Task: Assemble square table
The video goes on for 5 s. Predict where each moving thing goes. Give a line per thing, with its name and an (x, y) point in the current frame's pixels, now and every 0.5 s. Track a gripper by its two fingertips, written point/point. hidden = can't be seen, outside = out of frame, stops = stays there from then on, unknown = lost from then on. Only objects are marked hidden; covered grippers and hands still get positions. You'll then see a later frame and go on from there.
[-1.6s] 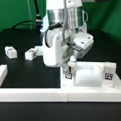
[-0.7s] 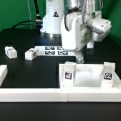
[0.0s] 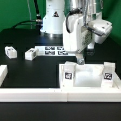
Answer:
gripper: (90, 55)/(83, 63) (95, 51)/(92, 60) (96, 51)/(93, 61) (87, 53)/(86, 63) (84, 58)/(84, 68) (81, 58)/(82, 67) (80, 58)/(82, 68) (85, 60)/(88, 70) (81, 63)/(85, 72) (80, 65)/(84, 73) (81, 68)/(82, 70)

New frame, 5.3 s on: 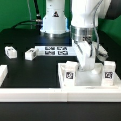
white square tabletop: (88, 78) (79, 77) (69, 75) (67, 73) (70, 71) (72, 68) (67, 65) (62, 65) (65, 67) (72, 69) (80, 72)
white table leg: (71, 74) (66, 73) (61, 72) (67, 69) (79, 65) (91, 61) (89, 55) (83, 52) (82, 51) (87, 52) (92, 54)
white table leg: (109, 74) (101, 70) (93, 67) (88, 62) (85, 56) (83, 50) (70, 46) (56, 46) (53, 50) (57, 52) (62, 54)
gripper: (81, 69)/(81, 69) (81, 69)/(81, 69) (68, 67)/(68, 67) (51, 65)/(52, 66) (42, 66)/(43, 67) (46, 67)/(48, 67) (47, 68)/(49, 68) (53, 71)/(54, 70) (63, 75)/(63, 74) (72, 79)/(72, 79) (83, 82)/(83, 81)

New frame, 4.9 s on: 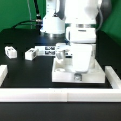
white square tabletop: (78, 71) (89, 76) (89, 78) (85, 77) (82, 77) (79, 76) stops
white table leg: (91, 54) (96, 57) (95, 59) (93, 58) (90, 57) (88, 57) stops
white table leg: (60, 53) (67, 56) (67, 58) (64, 58) (61, 58) (57, 58) stops
gripper: (80, 80)/(79, 80) (89, 85)/(89, 84) (89, 87)/(87, 82) (89, 88)/(86, 81) (75, 78)/(73, 72) (60, 65)/(64, 61) (41, 61)/(53, 58) (21, 56)/(40, 55) (11, 54)/(32, 53) (11, 52)/(29, 52) (17, 50)/(33, 49)

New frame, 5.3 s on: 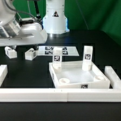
white table leg: (32, 54) (32, 54) (32, 54) (32, 54) (32, 54) (33, 54) (32, 51) (39, 39) (55, 28) (68, 32) (81, 36)
gripper: (19, 51)/(35, 50) (22, 52)/(36, 51) (21, 51)/(36, 51) (22, 51)/(36, 51) (24, 55)/(38, 55) (28, 55)/(34, 55) (28, 55)/(34, 55) (31, 39)/(38, 39) (51, 24)/(60, 24) (54, 22)/(63, 22) (77, 29)/(87, 29)

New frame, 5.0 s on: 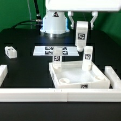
white table leg: (81, 36) (89, 46) (95, 54) (96, 58) (98, 61) (100, 65) (102, 67) (104, 69) stops
gripper: (77, 29)/(87, 29) (81, 33)/(91, 33) (91, 49)/(100, 49) (95, 52)/(105, 52) (94, 55)/(104, 56) (97, 57)/(107, 57) (98, 59)/(108, 59) (100, 62)/(110, 62) (95, 62)/(115, 62) (94, 62)/(116, 62) (92, 56)/(114, 57)

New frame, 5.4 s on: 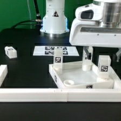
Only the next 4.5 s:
white square tabletop: (81, 77) (80, 77) (81, 77) (86, 78) (90, 79) stops
white table leg: (88, 57) (87, 57) (90, 57) (95, 59) (99, 60) (98, 59) (98, 59) (98, 59) (99, 60) (99, 60)
white table leg: (58, 59) (58, 59) (59, 58) (64, 59) (68, 60) stops
white table leg: (104, 69) (103, 68) (102, 69) (106, 71) (110, 73) (109, 73) (109, 73) (109, 73) (108, 74) (108, 74)
gripper: (91, 59)/(113, 60) (94, 63)/(112, 64) (98, 63)/(108, 65) (103, 64)/(109, 68) (110, 66)/(114, 70) (109, 63)/outside (104, 64)/outside (95, 69)/(118, 69) (101, 69)/(111, 70) (103, 69)/(111, 72)

